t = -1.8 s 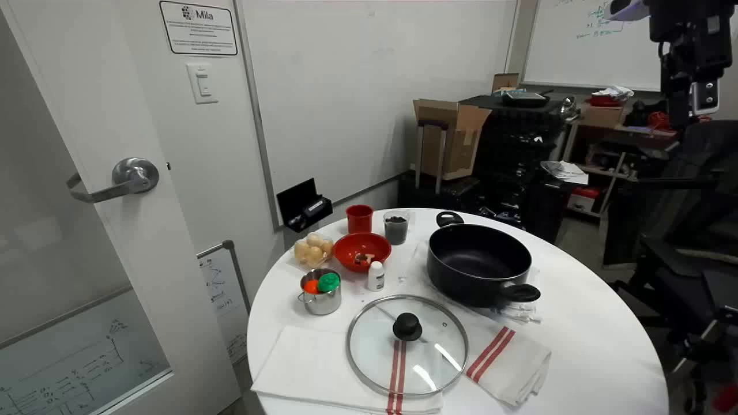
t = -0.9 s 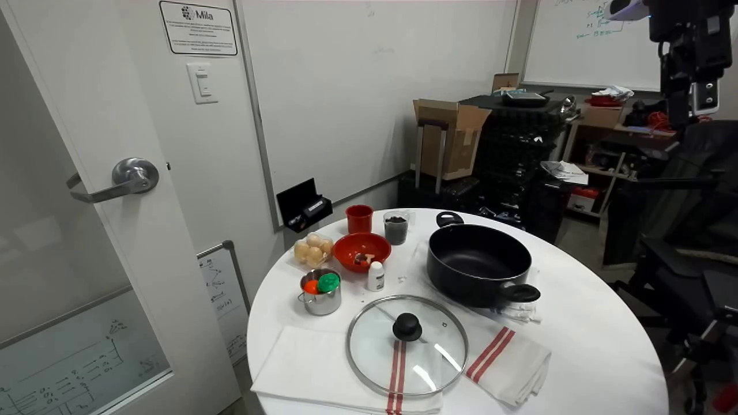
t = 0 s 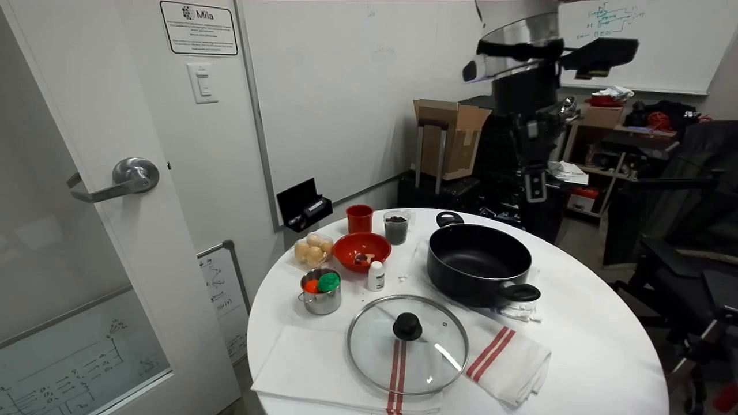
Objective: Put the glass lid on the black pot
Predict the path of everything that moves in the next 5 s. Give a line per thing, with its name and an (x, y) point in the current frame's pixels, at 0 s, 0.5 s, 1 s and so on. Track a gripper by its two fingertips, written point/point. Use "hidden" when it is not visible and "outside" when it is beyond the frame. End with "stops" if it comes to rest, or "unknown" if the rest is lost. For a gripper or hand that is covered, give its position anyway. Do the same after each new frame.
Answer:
gripper: (530, 183)/(536, 200) (461, 220)/(455, 245) (433, 254)/(425, 284) (418, 282)/(409, 313) (412, 296)/(403, 327) (410, 305)/(400, 336) (408, 307)/(398, 338) (410, 306)/(400, 336) (411, 306)/(401, 337) (410, 316)/(404, 335) (409, 315)/(404, 331)

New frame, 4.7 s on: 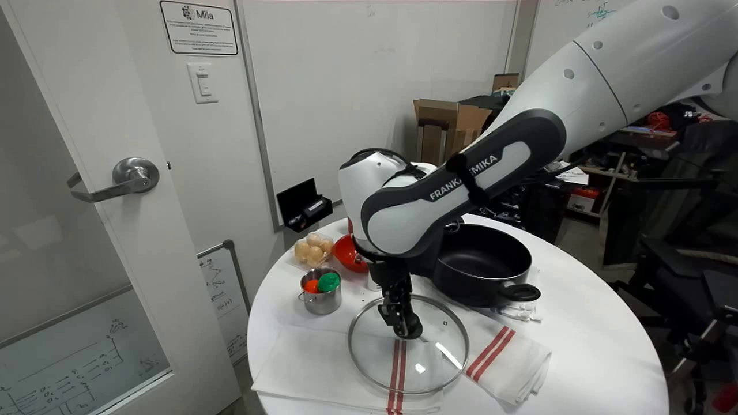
glass lid with black knob: (408, 344) (405, 326) (403, 309) (401, 291) (421, 267) (448, 261) (466, 255) (475, 251) (478, 249) (481, 248) (483, 247)
gripper: (409, 316)/(404, 333) (408, 310)/(402, 327) (402, 288)/(396, 303) (402, 266)/(395, 280) (423, 244)/(414, 256) (452, 240)/(441, 249) (472, 238)/(458, 244) (482, 232)/(468, 236) (487, 229)/(472, 233) stops

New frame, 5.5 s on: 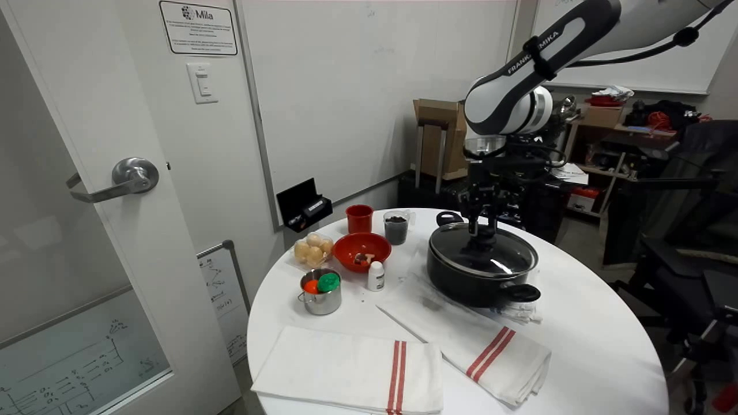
gripper: (492, 234)/(477, 236) (491, 233)/(475, 236) (489, 231)/(473, 233) (487, 231)/(471, 233) (486, 231)/(471, 233) (488, 235)/(472, 237) (489, 235)/(473, 237) (494, 229)/(466, 233) (490, 221)/(459, 226) (489, 233)/(456, 239) (498, 253)/(462, 259)

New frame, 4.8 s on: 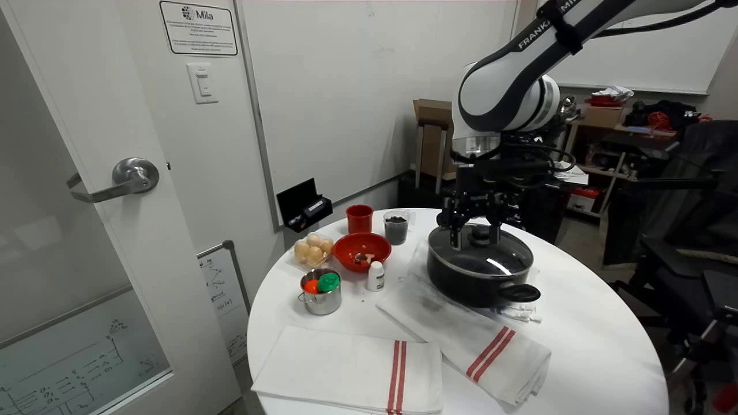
gripper: (493, 244)/(459, 250) (506, 265)/(468, 269) (516, 288)/(491, 289) (530, 292)/(511, 293) (529, 285)/(511, 285) (524, 281)/(504, 282) (518, 287)/(499, 289) (515, 290)/(497, 291) (515, 283)/(497, 285) (514, 279)/(497, 281) (510, 277)/(494, 280)

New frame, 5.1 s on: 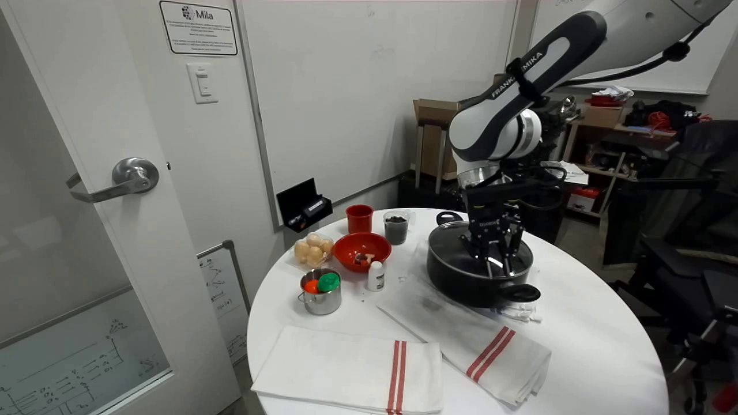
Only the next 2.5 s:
gripper: (509, 276)/(493, 279) (494, 266)/(479, 268) (492, 256)/(476, 257) (503, 256)/(480, 258) (517, 251)/(480, 254) (523, 239)/(478, 244)

